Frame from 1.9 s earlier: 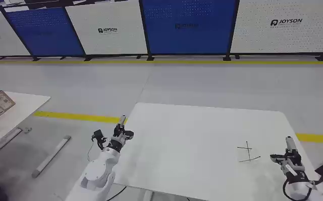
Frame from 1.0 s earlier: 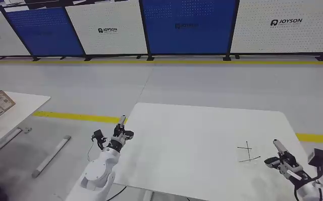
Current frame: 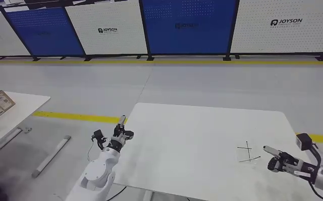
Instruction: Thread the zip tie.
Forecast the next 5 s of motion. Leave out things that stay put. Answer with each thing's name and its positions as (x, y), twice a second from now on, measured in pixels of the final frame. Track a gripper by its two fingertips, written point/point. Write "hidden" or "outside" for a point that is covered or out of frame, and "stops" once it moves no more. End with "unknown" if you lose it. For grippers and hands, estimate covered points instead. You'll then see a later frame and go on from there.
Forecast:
black zip tie: (250, 160) (250, 160) (250, 160) (250, 160) (250, 160) (250, 160) (250, 160) (250, 160) (250, 160) (250, 159) (256, 156)
robot's right gripper: (265, 147)/(268, 164) (259, 156)/(277, 167) (258, 155)/(275, 166) (249, 154)/(270, 166) (251, 149)/(271, 163) (252, 151)/(271, 164) (256, 157)/(266, 163) (256, 155)/(266, 161) (255, 155)/(264, 160) (258, 156)/(260, 157) (264, 154)/(264, 154)

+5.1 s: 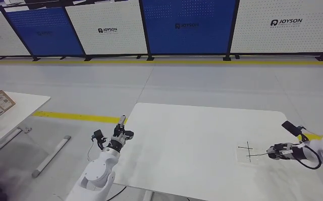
black zip tie: (257, 155) (261, 155) (250, 150) (238, 144) (229, 140) (213, 134) (213, 133) (201, 134) (196, 134) (190, 138) (187, 139)
robot's left gripper: (130, 131)/(123, 114) (130, 131)/(123, 114) (130, 131)/(123, 114) (130, 131)/(123, 114) (130, 131)/(123, 114) (130, 131)/(123, 114) (132, 132)/(126, 115) (145, 141)/(142, 119) (148, 138)/(145, 116) (165, 148)/(165, 125) (168, 149)/(165, 125)
robot's right gripper: (267, 152)/(267, 153) (271, 153)/(272, 153) (259, 140)/(259, 140) (240, 139)/(240, 139) (239, 138)/(239, 139) (223, 132)/(223, 132) (223, 131)/(223, 132) (209, 130)/(209, 129) (205, 130)/(206, 130) (194, 135)/(194, 134) (192, 136)/(192, 135)

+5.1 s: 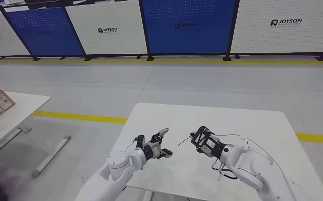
black zip tie: (186, 139) (186, 139) (185, 139) (185, 139) (185, 140) (182, 140) (177, 140) (178, 140) (179, 141) (182, 143) (184, 144)
robot's left gripper: (170, 151)/(167, 126) (176, 156)/(171, 129) (183, 154)/(175, 125) (186, 153)/(177, 127) (185, 140)/(185, 140) (182, 138)/(181, 138) (180, 138)/(180, 138) (177, 136)/(177, 135) (182, 138)/(182, 138) (185, 141)/(185, 141) (186, 141)/(186, 141)
robot's right gripper: (190, 136)/(191, 135) (188, 136)/(189, 136) (186, 137)/(187, 136) (186, 137)/(187, 136) (186, 137)/(187, 136) (189, 140)/(200, 126) (196, 155)/(214, 138) (204, 148)/(213, 141) (204, 148)/(204, 152) (196, 148)/(198, 153) (194, 144)/(195, 152)

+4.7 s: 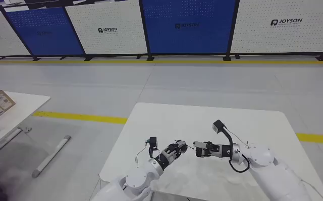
robot's left gripper: (185, 141)/(185, 140) (187, 141)/(187, 141) (186, 142)/(186, 141) (185, 141)/(185, 141) (184, 149)/(185, 136) (183, 151)/(180, 133) (184, 153)/(182, 136) (188, 147)/(187, 144) (188, 147)/(188, 144) (190, 146)/(190, 146) (188, 145)/(188, 142)
robot's right gripper: (194, 144)/(195, 151) (195, 144)/(195, 153) (190, 146)/(190, 149) (190, 148)/(190, 148) stops

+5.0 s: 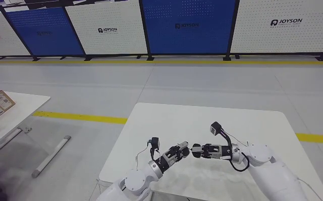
black zip tie: (187, 148) (186, 147) (186, 147) (184, 146) (183, 145) (181, 143) (178, 134) (173, 126) (168, 124) (170, 129) (175, 136)
robot's left gripper: (188, 145)/(188, 142) (185, 152)/(186, 139) (188, 145)/(188, 145) (188, 145)/(188, 145) (186, 144)/(186, 144) (184, 140)/(184, 140) (180, 131)/(180, 131) (173, 123)/(173, 122) (168, 119)/(168, 119) (171, 122)/(171, 122) (178, 135)/(178, 134)
robot's right gripper: (191, 150)/(191, 150) (191, 150)/(191, 150) (191, 150)/(191, 150) (191, 147)/(191, 148) (211, 139)/(206, 148) stops

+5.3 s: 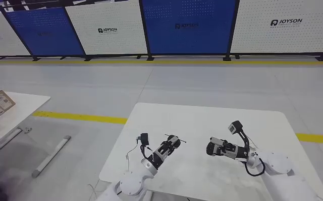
black zip tie: (176, 138) (173, 130) (170, 122) (168, 120) (174, 128) (175, 128) (177, 130) (183, 140) stops
robot's left gripper: (178, 135)/(178, 135) (179, 135)/(179, 135) (168, 115)/(168, 114) (171, 117)/(171, 116) (179, 127)/(179, 127) (180, 127)/(180, 127) (179, 129)/(179, 129) (186, 137)/(186, 137) (187, 140)/(187, 140) stops
robot's right gripper: (211, 139)/(206, 149) (211, 139)/(206, 149) (211, 139)/(206, 149) (211, 139)/(206, 149) (211, 139)/(206, 149) (211, 139)/(206, 149) (211, 139)/(206, 149) (211, 139)/(206, 149) (212, 139)/(207, 148) (227, 136)/(231, 143) (232, 145)/(237, 148)

